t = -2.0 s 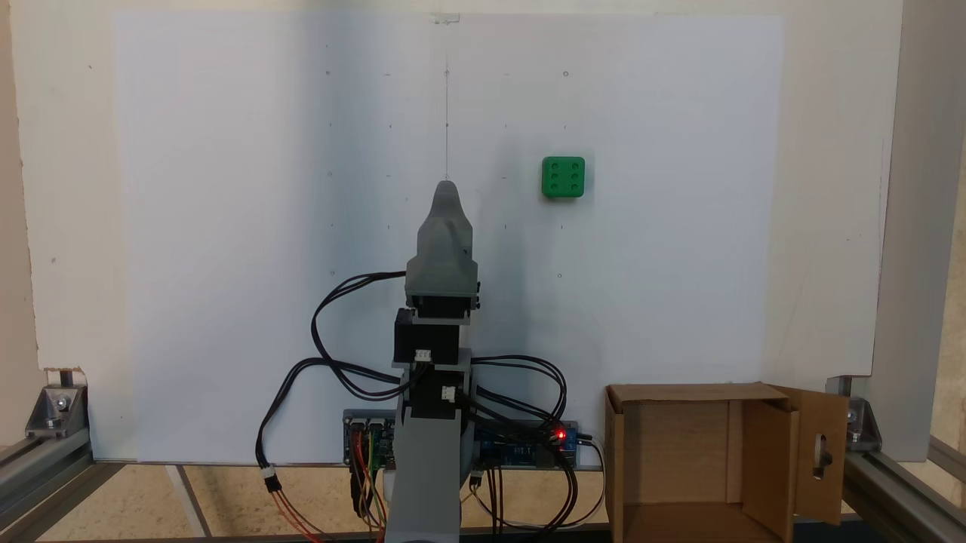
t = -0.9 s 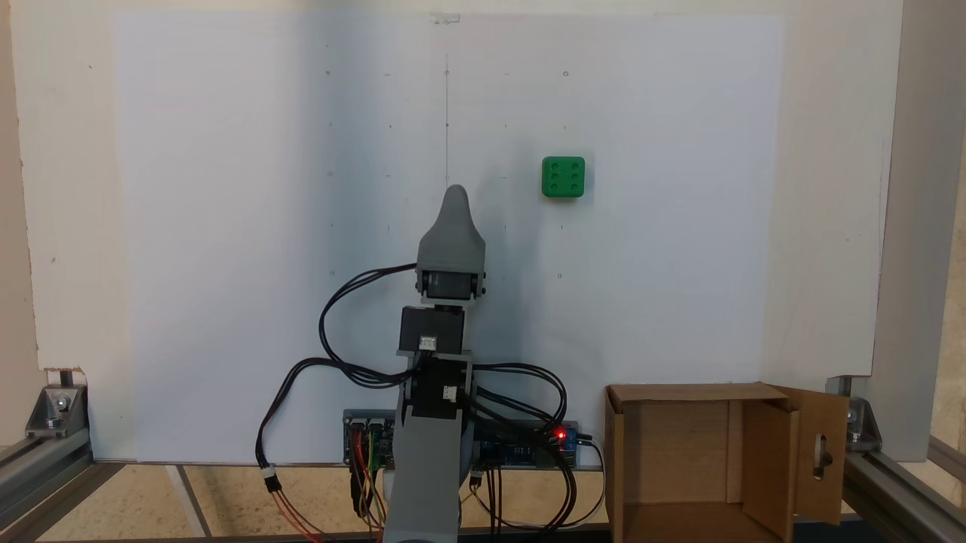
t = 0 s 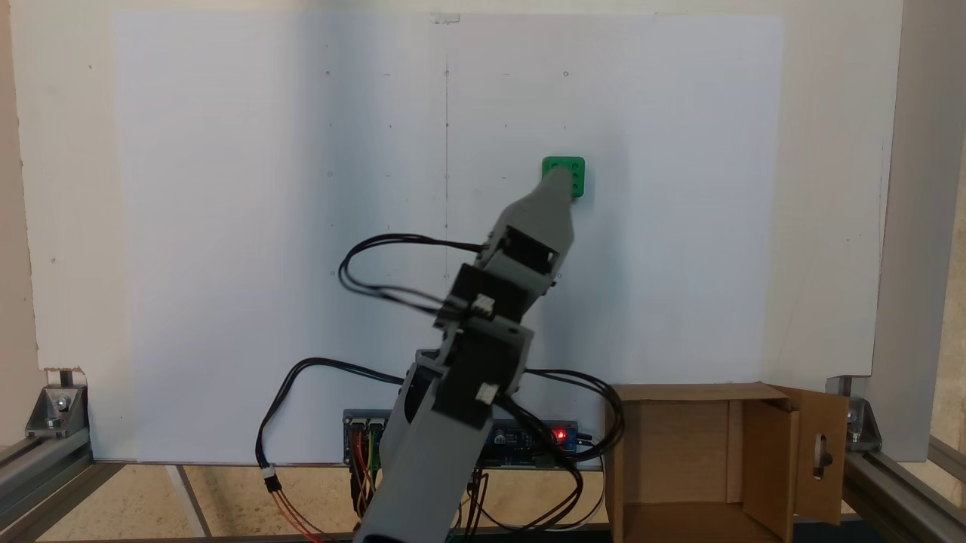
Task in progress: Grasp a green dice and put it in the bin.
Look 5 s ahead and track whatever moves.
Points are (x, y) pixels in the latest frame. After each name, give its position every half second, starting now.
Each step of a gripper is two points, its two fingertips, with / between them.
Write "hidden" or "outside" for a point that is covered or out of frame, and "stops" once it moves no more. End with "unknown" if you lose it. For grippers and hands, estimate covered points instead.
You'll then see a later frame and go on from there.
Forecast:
gripper: (565, 150)/(529, 194) (596, 179)/(552, 232) (586, 155)/(569, 222) (592, 138)/(580, 205) (586, 133)/(576, 198) (568, 132)/(564, 196) (565, 128)/(562, 191) (567, 125)/(564, 188) stops

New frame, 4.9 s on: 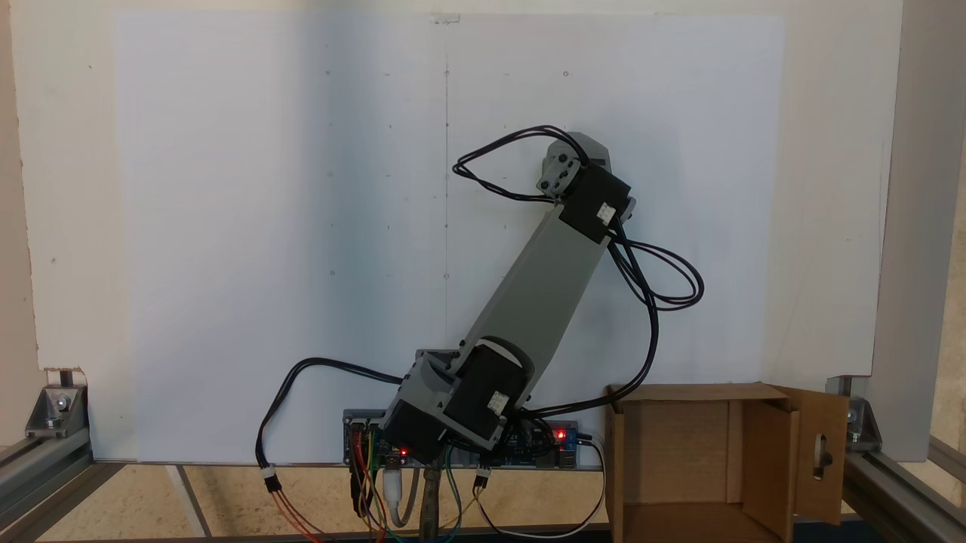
green dice: (563, 176) (563, 176) hidden hidden hidden hidden (562, 181) hidden (684, 367) (703, 477) (705, 451)
gripper: (569, 127)/(565, 185) (570, 126)/(566, 183) (565, 124)/(563, 181) (565, 126)/(562, 181) (564, 126)/(562, 181) (566, 126)/(560, 180) (562, 146)/(560, 175) (571, 186)/(565, 220) (723, 334)/(692, 354) (754, 479)/(718, 480) (761, 451)/(721, 455)

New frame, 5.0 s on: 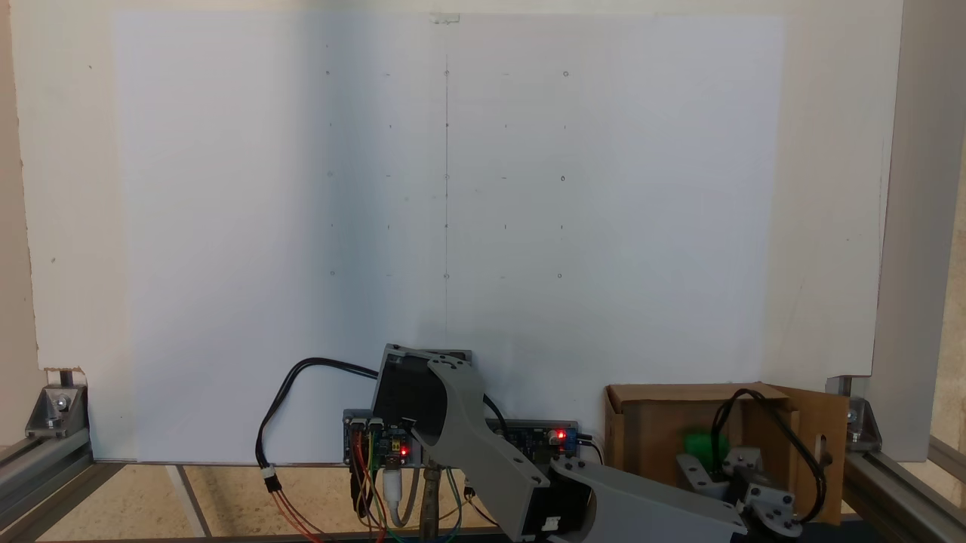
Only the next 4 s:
gripper: (761, 451)/(721, 455) (935, 440)/(836, 420) (623, 78)/(577, 130) (393, 126)/(401, 173) (443, 123)/(441, 152) (444, 151)/(442, 151) (439, 208)/(442, 183) (440, 216)/(442, 193) (440, 216)/(443, 195)

